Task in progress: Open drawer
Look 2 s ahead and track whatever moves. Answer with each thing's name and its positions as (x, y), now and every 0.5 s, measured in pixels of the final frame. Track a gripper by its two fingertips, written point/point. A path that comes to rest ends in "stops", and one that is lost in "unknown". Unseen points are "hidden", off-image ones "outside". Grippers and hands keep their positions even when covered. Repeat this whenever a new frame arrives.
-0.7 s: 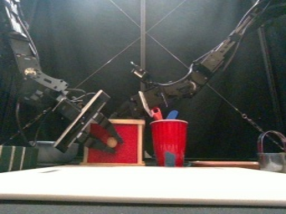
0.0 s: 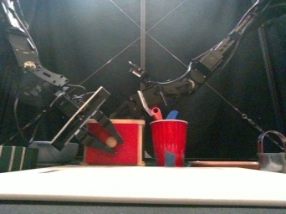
left gripper: (122, 143)/(114, 153) (123, 144)/(114, 154) (123, 144)/(113, 155) (125, 145)/(115, 156) (131, 144)/(120, 157)

